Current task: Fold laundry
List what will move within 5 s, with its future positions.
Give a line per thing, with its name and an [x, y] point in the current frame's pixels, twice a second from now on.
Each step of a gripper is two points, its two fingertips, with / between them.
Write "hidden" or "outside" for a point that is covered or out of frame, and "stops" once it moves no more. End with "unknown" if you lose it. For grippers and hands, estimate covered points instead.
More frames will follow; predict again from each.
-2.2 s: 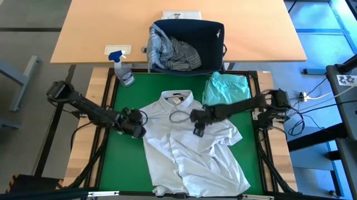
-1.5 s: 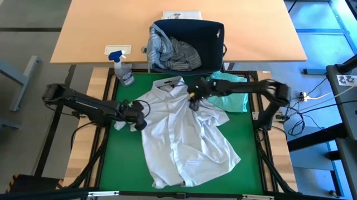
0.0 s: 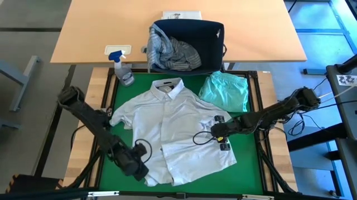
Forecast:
white short-sleeved shirt: [176, 134] [176, 134] [176, 135] [176, 135] [176, 137] [175, 138] [175, 138] [174, 123] stops
robot's left gripper: [142, 169]/[143, 171] [143, 186]/[147, 190] [147, 180]/[149, 185] [148, 190]/[148, 191] [136, 196]/[138, 197] [143, 176]/[147, 179] [146, 143]/[150, 146] [150, 121]/[153, 125] [146, 153]/[145, 159] [153, 168]/[153, 174] [154, 167]/[155, 170]
robot's right gripper: [212, 139]/[211, 134] [212, 139]/[211, 134] [212, 139]/[211, 134] [212, 138]/[211, 133] [212, 138]/[211, 133] [209, 139]/[208, 134] [200, 139]/[199, 134] [196, 110]/[197, 105] [198, 155]/[198, 150] [206, 170]/[205, 164] [206, 163]/[205, 157]

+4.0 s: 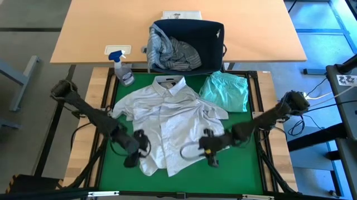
robot's left gripper: [146, 153]/[145, 159] [153, 168]/[153, 174] [154, 167]/[155, 170] [149, 173]/[149, 173] [153, 180]/[152, 184] [154, 176]/[154, 183] [159, 170]/[160, 177] [161, 174]/[161, 181] [162, 179]/[162, 186] [162, 176]/[162, 176] [153, 129]/[153, 129]
robot's right gripper: [198, 155]/[198, 150] [206, 170]/[205, 164] [206, 163]/[205, 157] [206, 160]/[205, 154] [205, 160]/[205, 154] [205, 167]/[203, 161] [197, 158]/[197, 157] [191, 144]/[191, 143] [192, 144]/[192, 144] [191, 143]/[191, 143] [188, 119]/[188, 119]

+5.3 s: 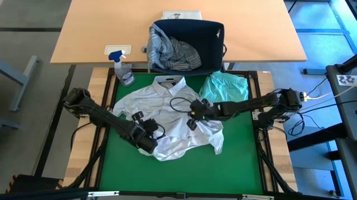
white short-sleeved shirt: [173, 118] [173, 119] [173, 119] [174, 120] [175, 123] [176, 127] [175, 124] stops
robot's left gripper: [151, 127]/[152, 128] [162, 150]/[163, 155] [167, 167]/[169, 171] [167, 152]/[170, 156] [162, 149]/[164, 153] [165, 170]/[167, 175] [146, 157]/[149, 160] [151, 154]/[154, 158] [152, 153]/[155, 157] [166, 165]/[168, 170] [175, 169]/[175, 174]
robot's right gripper: [187, 114]/[188, 114] [199, 142]/[200, 135] [197, 146]/[201, 141] [194, 151]/[198, 147] [211, 167]/[214, 161] [199, 155]/[203, 150] [200, 156]/[203, 150] [211, 158]/[214, 152] [220, 129]/[220, 129] [219, 158]/[221, 153] [217, 169]/[217, 163]

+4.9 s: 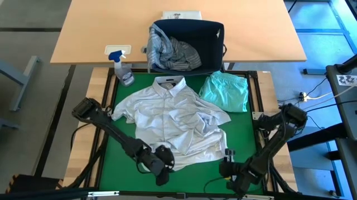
robot's left gripper: [173, 167]/[174, 172] [181, 171]/[181, 175] [180, 166]/[180, 169] [178, 165]/[178, 165] [184, 160]/[184, 160] [184, 163]/[184, 163] [184, 161]/[184, 161] stops
robot's right gripper: [218, 169]/[218, 163] [212, 167]/[213, 161] [213, 168]/[213, 162] [213, 168]/[213, 162] [211, 177]/[210, 170] [213, 146]/[213, 140] [217, 157]/[217, 151] [207, 148]/[208, 142] [209, 155]/[210, 149] [218, 169]/[217, 163] [212, 161]/[212, 155]

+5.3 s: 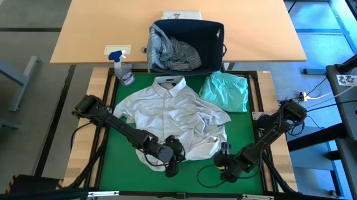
white short-sleeved shirt: [174, 122] [174, 122] [174, 122] [175, 123] [175, 125] [176, 129] [177, 133] stops
robot's left gripper: [185, 159]/[185, 159] [185, 158]/[185, 158] [185, 158]/[185, 158] [185, 158]/[185, 158] [184, 163]/[184, 163] [176, 180]/[176, 180] [164, 186]/[164, 190] [159, 172]/[159, 175] [157, 168]/[157, 171] [157, 166]/[157, 170] [159, 166]/[159, 172]
robot's right gripper: [214, 164]/[215, 158] [210, 156]/[211, 151] [208, 152]/[209, 146] [209, 150]/[209, 146] [217, 160]/[217, 159] [231, 182]/[231, 181] [236, 183]/[235, 178] [231, 180]/[230, 174] stops

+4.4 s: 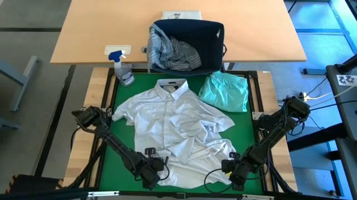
robot's left gripper: [157, 166]/[157, 170] [157, 167]/[157, 173] [155, 166]/[155, 171] [160, 180]/[160, 181] [161, 197]/[160, 198] [153, 189]/[152, 194] [142, 153]/[141, 157] [147, 140]/[147, 142] [148, 136]/[149, 138] stops
robot's right gripper: [229, 180]/[228, 174] [228, 181]/[228, 175] [228, 181]/[228, 175] [227, 179]/[227, 174] [227, 180]/[227, 174] [222, 185]/[222, 180] [201, 167]/[203, 162] [187, 163]/[189, 159] [184, 161]/[185, 158] [190, 165]/[192, 161] [187, 161]/[189, 157]

